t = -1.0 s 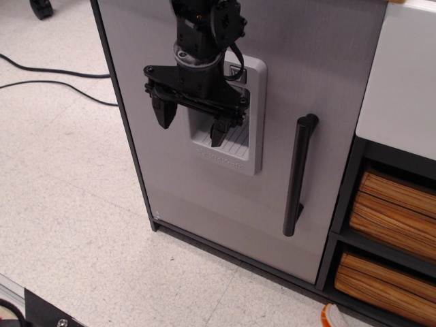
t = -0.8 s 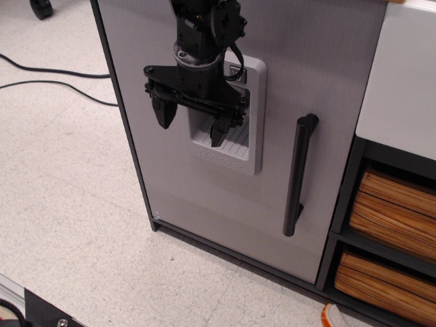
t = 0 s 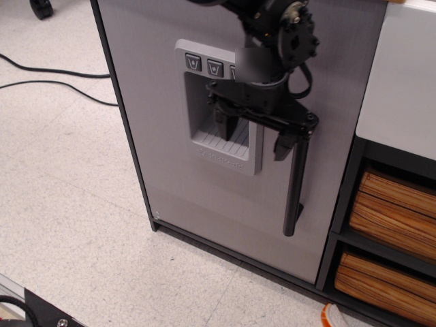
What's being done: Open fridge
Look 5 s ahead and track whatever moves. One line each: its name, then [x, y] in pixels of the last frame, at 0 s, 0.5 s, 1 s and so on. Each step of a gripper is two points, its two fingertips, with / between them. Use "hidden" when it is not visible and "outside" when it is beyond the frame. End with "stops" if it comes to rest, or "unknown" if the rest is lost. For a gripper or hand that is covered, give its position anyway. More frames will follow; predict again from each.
grey fridge door with black handle: [235, 123] [235, 123] [235, 123] [230, 129] [215, 144] [214, 146] [213, 146] [213, 146] [213, 146] [208, 149] [200, 153]
black robot gripper: [226, 140]/[278, 160] [274, 131]/[323, 151] [292, 124]/[329, 142] [278, 143]/[295, 154] [237, 174]/[253, 186] [189, 186]/[225, 209] [211, 231]/[257, 268] [292, 239]/[341, 275] [335, 232]/[384, 264] [316, 203]/[366, 232] [283, 176]/[327, 200]

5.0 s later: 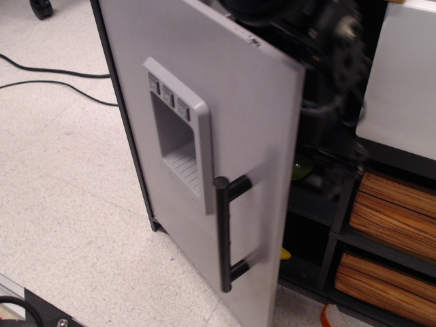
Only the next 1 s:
grey fridge door with black handle: [200, 153] [158, 170] [106, 189]
black robot gripper: [283, 176]/[327, 200] [208, 171]/[253, 195] [123, 176]/[168, 203]

